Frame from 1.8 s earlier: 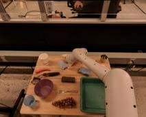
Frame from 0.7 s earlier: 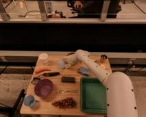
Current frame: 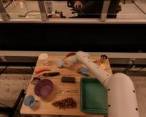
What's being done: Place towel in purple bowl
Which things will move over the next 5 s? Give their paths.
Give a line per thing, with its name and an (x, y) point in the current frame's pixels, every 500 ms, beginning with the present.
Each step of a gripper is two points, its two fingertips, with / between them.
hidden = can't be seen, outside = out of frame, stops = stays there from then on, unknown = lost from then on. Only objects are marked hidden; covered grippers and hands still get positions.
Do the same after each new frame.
light blue towel: (60, 64) (58, 65) (55, 66) (53, 67) (50, 68) (47, 69) (45, 70) (44, 71) (44, 72) (44, 73) (44, 74)
robot's right gripper: (62, 64)/(62, 64) (62, 61)/(62, 60) (59, 56)/(58, 55) (45, 55)/(45, 55) (35, 63)/(34, 62) (39, 64)/(39, 63) (41, 67)/(41, 66) (41, 68)/(41, 67) (42, 71)/(42, 70) (43, 72)/(42, 71) (43, 72)/(42, 71)

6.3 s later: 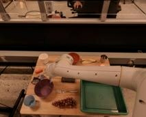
light blue towel: (44, 77) (45, 78) (44, 77) (42, 77) (40, 77) (40, 77) (39, 78) (39, 77) (39, 77) (38, 76) (39, 76)
robot's right gripper: (43, 74)/(43, 73) (43, 75)/(43, 74) (42, 74)/(42, 73) (40, 73)/(39, 72) (38, 73)/(37, 72) (39, 74)/(38, 73) (37, 74)/(37, 73) (37, 74)/(37, 73) (37, 73)/(36, 72) (35, 72)/(35, 71) (37, 74)/(34, 69)

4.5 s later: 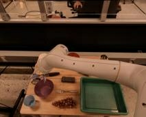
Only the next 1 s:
robot's right gripper: (35, 72)/(35, 71) (37, 74)/(34, 69) (40, 79)/(32, 63)

